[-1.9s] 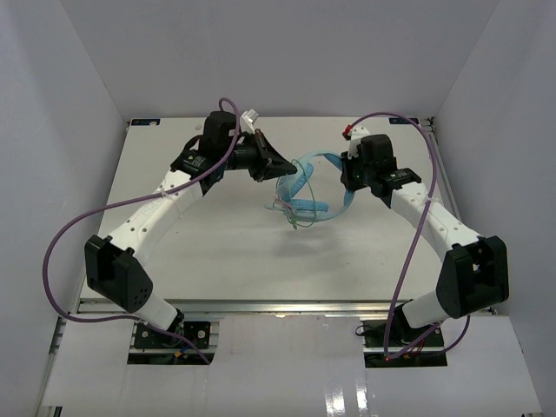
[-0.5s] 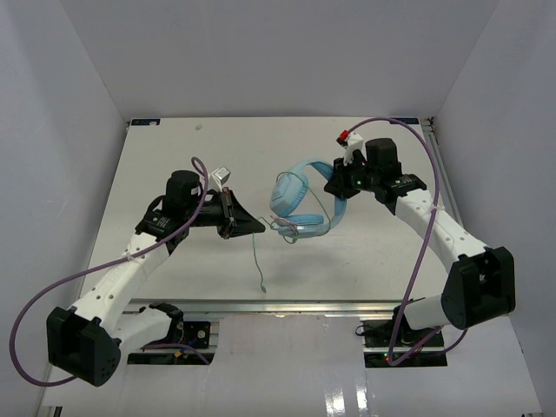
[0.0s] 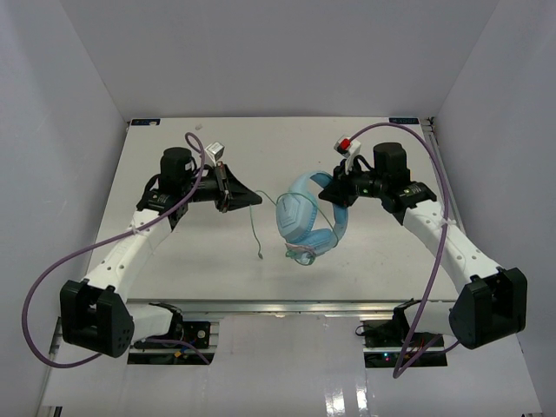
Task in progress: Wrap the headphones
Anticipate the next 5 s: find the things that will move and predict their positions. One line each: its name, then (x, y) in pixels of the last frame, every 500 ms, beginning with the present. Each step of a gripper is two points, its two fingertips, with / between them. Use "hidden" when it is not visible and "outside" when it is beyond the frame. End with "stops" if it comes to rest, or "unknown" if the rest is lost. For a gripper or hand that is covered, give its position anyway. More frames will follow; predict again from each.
light blue headphones with green cable: (311, 217) (313, 224) (310, 220) (306, 214) (303, 208) (303, 204) (302, 202) (301, 201) (301, 200) (301, 198) (297, 197)
robot's left gripper: (262, 200)/(262, 200) (267, 195)/(267, 195) (268, 195)/(268, 195) (274, 201)/(274, 201) (275, 198)/(276, 196) (281, 206)/(281, 204) (292, 209)/(292, 208) (310, 216)/(310, 215) (317, 229)/(319, 225) (316, 237)/(318, 235) (316, 229)/(318, 228)
robot's right gripper: (319, 194)/(320, 193) (325, 199)/(327, 197) (323, 190)/(325, 188) (323, 187)/(325, 185) (326, 183)/(329, 181) (328, 181)/(331, 179) (327, 182)/(330, 181) (327, 185)/(329, 183) (327, 187)/(330, 186) (329, 186)/(331, 185) (321, 192)/(324, 191)

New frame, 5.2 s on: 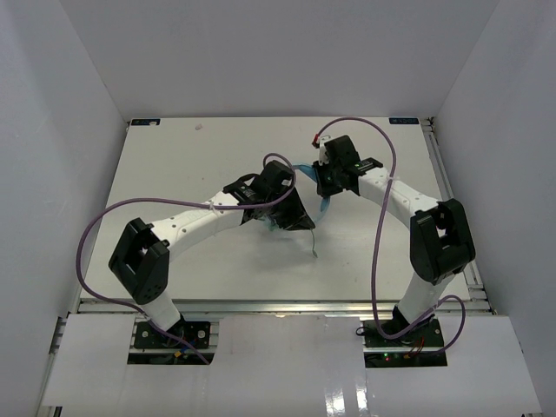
light blue headphones with green cable: (295, 196) (298, 193) (301, 189) stops
robot's left gripper: (312, 227)/(314, 226) (303, 229)/(307, 227) (304, 229)/(311, 227) (305, 208)/(321, 205) (242, 219)/(264, 218) (229, 241)/(250, 237) (270, 231)/(292, 231) (287, 217)/(306, 218) (293, 215)/(303, 215) (304, 205)/(304, 205) (312, 177)/(312, 177)

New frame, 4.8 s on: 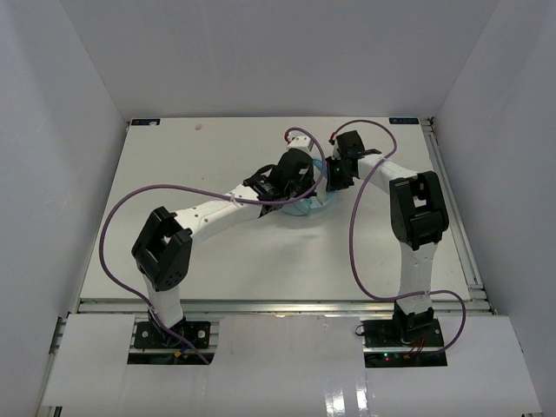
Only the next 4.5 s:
robot's left gripper: (313, 184)/(313, 184) (328, 182)/(328, 182) (320, 210)/(320, 210) (306, 232)/(306, 232) (301, 233)/(311, 236) (281, 224)/(301, 231) (238, 245)/(261, 249) (236, 244)/(260, 246) (234, 235)/(259, 240) (232, 232)/(257, 245)
robot's right gripper: (327, 189)/(330, 189) (327, 190)/(330, 190) (327, 190)/(330, 190) (327, 190)/(330, 190) (327, 190)/(330, 190) (327, 190)/(330, 190) (327, 190)/(330, 190) (321, 188)/(338, 187) (345, 193)/(368, 182) (375, 209)/(405, 200)

